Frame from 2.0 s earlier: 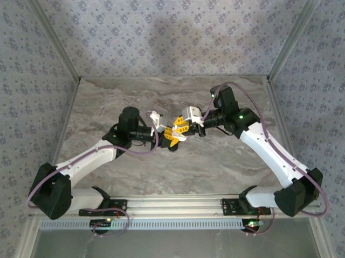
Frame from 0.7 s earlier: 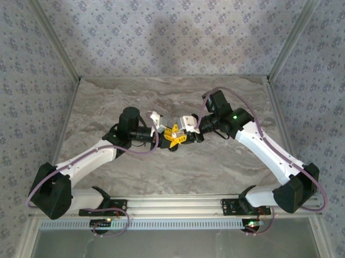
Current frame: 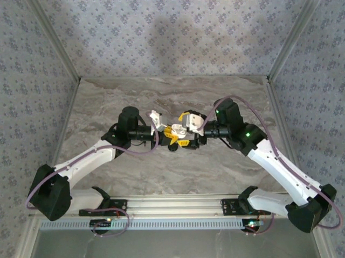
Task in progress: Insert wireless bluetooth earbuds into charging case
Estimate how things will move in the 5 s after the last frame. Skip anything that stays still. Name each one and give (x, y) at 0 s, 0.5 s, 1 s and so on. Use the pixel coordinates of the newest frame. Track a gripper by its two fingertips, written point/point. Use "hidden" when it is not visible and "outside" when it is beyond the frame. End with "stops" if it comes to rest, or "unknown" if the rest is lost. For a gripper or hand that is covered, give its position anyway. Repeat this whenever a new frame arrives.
white charging case: (178, 131) (178, 130) (178, 129) (178, 129) (178, 129) (181, 125) (185, 120) (198, 124) (208, 131) (208, 135) (208, 134)
robot's left gripper: (177, 134)/(178, 137) (177, 134)/(178, 137) (177, 134)/(177, 137) (177, 134)/(177, 137) (176, 134)/(177, 137) (177, 133)/(177, 136) (183, 123)/(185, 125) (198, 129)/(200, 129) (210, 133)/(213, 132) (207, 137)/(212, 135) (199, 129)/(207, 127)
robot's right gripper: (178, 141)/(179, 121) (173, 135)/(179, 115) (176, 132)/(182, 114) (178, 132)/(184, 114) (176, 137)/(179, 120) (184, 142)/(185, 128) (196, 121)/(206, 114) (227, 120)/(238, 125) (228, 127)/(239, 134) stops

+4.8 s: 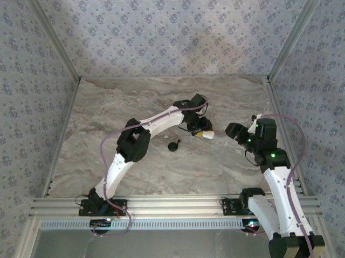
round black charging case: (173, 147) (173, 147) (173, 147) (173, 147) (173, 147) (174, 147) hidden hidden hidden (180, 141) (180, 141)
robot's left gripper: (203, 134)/(210, 132) (183, 132)/(193, 130) (163, 148)/(177, 145) (165, 147)/(179, 144) (169, 148)/(180, 146) (170, 149)/(178, 148) (164, 148)/(173, 148) (165, 140)/(171, 147) (171, 142)/(172, 151) (173, 142)/(173, 151) (174, 143)/(174, 152)
robot's right gripper: (228, 127)/(239, 134) (228, 126)/(239, 133) (228, 126)/(239, 133) (228, 126)/(239, 133) (228, 128)/(239, 134) (228, 129)/(238, 135) (219, 129)/(230, 134) (209, 129)/(215, 132) (189, 140)/(194, 142) (177, 143)/(182, 145) (174, 142)/(178, 143)

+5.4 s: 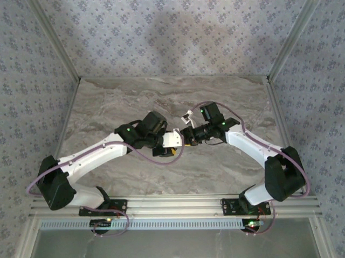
round black charging case: (180, 140) (183, 136) (187, 131) (189, 129) (187, 134) (182, 138) (180, 140) (180, 141) (179, 141) (178, 137) (167, 130)
robot's left gripper: (174, 142)/(174, 151) (174, 139)/(175, 152) (169, 126)/(176, 142) (170, 122)/(176, 132) (176, 131)/(177, 143) (177, 136)/(177, 148) (177, 139)/(177, 147) (177, 141)/(177, 146) (177, 142)/(177, 145) (177, 141)/(177, 144) (164, 133)/(165, 135)
robot's right gripper: (173, 143)/(176, 144) (174, 143)/(176, 144) (184, 136)/(186, 136) (193, 129)/(194, 127) (191, 136)/(191, 133) (186, 140)/(186, 137) (184, 141)/(184, 138) (183, 142)/(183, 139) (184, 139)/(185, 131) (190, 128)/(194, 121) (194, 127)/(200, 126)

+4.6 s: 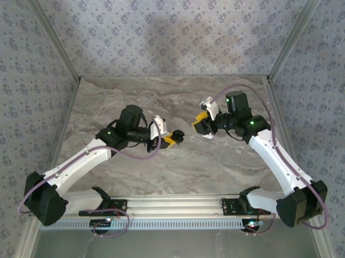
round black charging case: (177, 137) (164, 128) (155, 127) (152, 125) (152, 126) (153, 127) (158, 127) (170, 125) (177, 120) stops
robot's left gripper: (174, 139)/(174, 142) (162, 132)/(164, 134) (154, 131)/(156, 132) (150, 129)/(152, 130) (151, 130)/(153, 131) (151, 131)/(153, 132) (157, 131)/(159, 132) (170, 129)/(171, 130) (176, 124)/(177, 126) stops
robot's right gripper: (192, 125)/(196, 119) (191, 130)/(198, 130) (179, 138)/(186, 138) (177, 140)/(183, 139) (177, 140)/(182, 140) (178, 140)/(181, 140) (185, 137)/(187, 137) (189, 118)/(191, 118) (184, 112)/(187, 112) (182, 114)/(185, 113) (180, 114)/(183, 114)

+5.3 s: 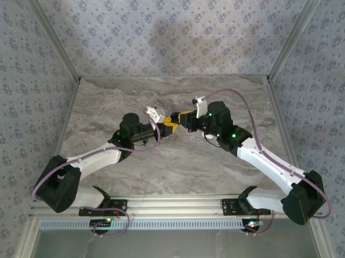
round black charging case: (176, 118) (176, 119) (177, 120) (177, 120) (177, 120) (156, 115) (131, 115) (120, 120) (119, 123) stops
robot's left gripper: (176, 122)/(177, 124) (175, 123)/(177, 126) (176, 124)/(177, 126) (177, 124)/(178, 126) (177, 124)/(178, 126) (159, 116)/(161, 117) (130, 120)/(132, 120) (121, 125)/(123, 125) (120, 127)/(122, 127) stops
robot's right gripper: (179, 116)/(181, 115) (179, 117)/(181, 116) (177, 120)/(180, 118) (178, 121)/(184, 116) (182, 120)/(189, 115) (180, 117)/(188, 116) (162, 125)/(170, 125) (147, 137)/(155, 137) (144, 141)/(150, 141) stops

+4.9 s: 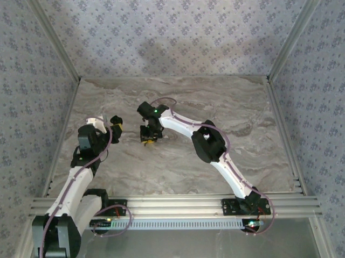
round black charging case: (116, 121) (118, 123) (121, 124) (121, 124) (121, 124) (127, 125) (136, 126) (145, 127) (154, 126) (163, 125) (167, 125)
black earbud: (146, 144) (156, 146) (175, 153) (176, 153) (176, 153) (176, 150) (177, 144) (178, 138) hidden hidden hidden
robot's left gripper: (118, 126)/(120, 125) (118, 127)/(120, 127) (122, 129)/(124, 128) (122, 129)/(124, 129) (123, 129)/(125, 129) (122, 129)/(125, 128) (123, 129)/(125, 129) (142, 130)/(143, 131) (162, 130)/(163, 131) (169, 128)/(170, 130) (169, 127)/(170, 129)
robot's right gripper: (144, 142)/(147, 142) (154, 144)/(156, 144) (174, 152)/(179, 152) (172, 147)/(179, 147) (173, 151)/(179, 150) (173, 152)/(178, 152) (175, 152)/(178, 152) (176, 139)/(179, 139) (176, 122)/(179, 122) (167, 118)/(170, 116) (167, 121)/(169, 120)

